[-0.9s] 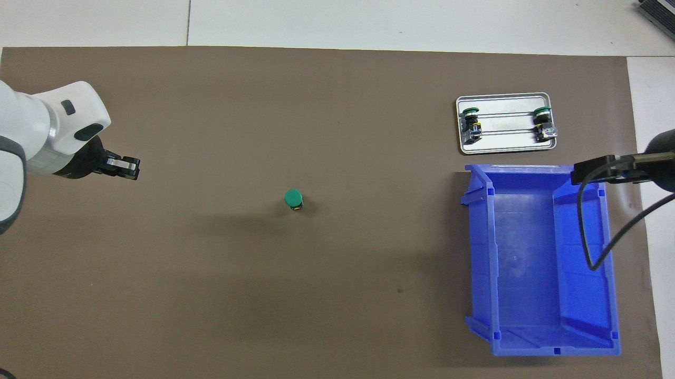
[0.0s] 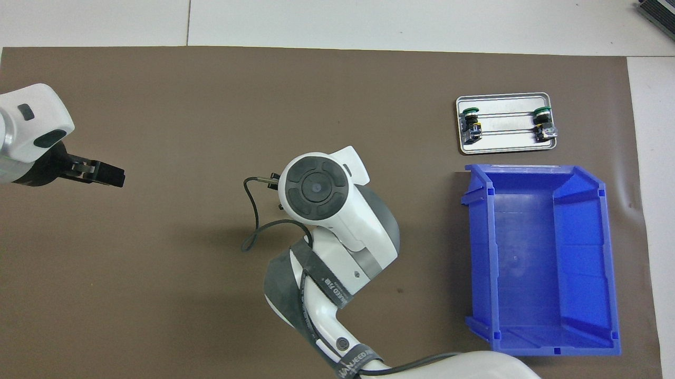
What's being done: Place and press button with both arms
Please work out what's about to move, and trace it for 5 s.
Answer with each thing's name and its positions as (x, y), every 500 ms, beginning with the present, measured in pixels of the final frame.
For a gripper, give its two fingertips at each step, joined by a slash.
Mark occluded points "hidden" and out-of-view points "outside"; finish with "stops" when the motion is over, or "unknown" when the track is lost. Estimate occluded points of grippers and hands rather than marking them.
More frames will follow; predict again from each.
green push button: hidden hidden hidden hidden hidden hidden (547, 127) (551, 166) (534, 203) (527, 215) (526, 216)
robot's left gripper: (120, 179)/(71, 171) (108, 175)/(53, 165) (98, 173)/(42, 163) (98, 174)/(42, 164) (71, 183)/(14, 175) (58, 186)/(1, 178) (66, 185)/(11, 178) stops
robot's right gripper: (335, 195)/(293, 184) (311, 206)/(273, 194) (312, 208)/(276, 195) (310, 209)/(285, 200) (307, 200)/(294, 195) (380, 159)/(366, 153) (532, 144)/(514, 141) (543, 205)/(528, 203) (528, 224)/(514, 222) (532, 225)/(513, 222) (549, 216)/(512, 210)

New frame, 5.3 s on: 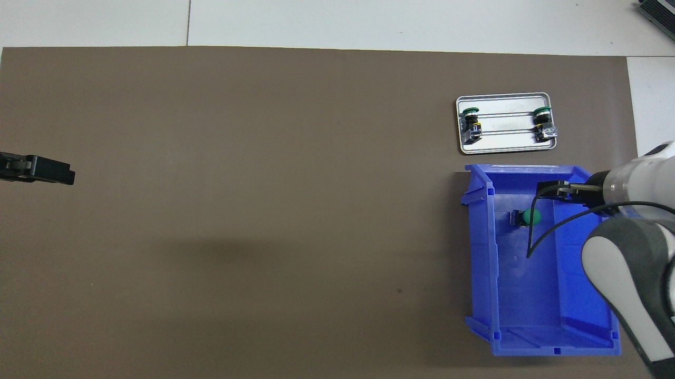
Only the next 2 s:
robot's left gripper: (66, 177)/(10, 174) (59, 163)/(1, 160) (62, 155)/(4, 151) (66, 158)/(9, 155) (68, 167)/(12, 164)
robot's right gripper: (580, 201)/(537, 194) (656, 191)/(599, 182) (672, 177)/(613, 175) stops

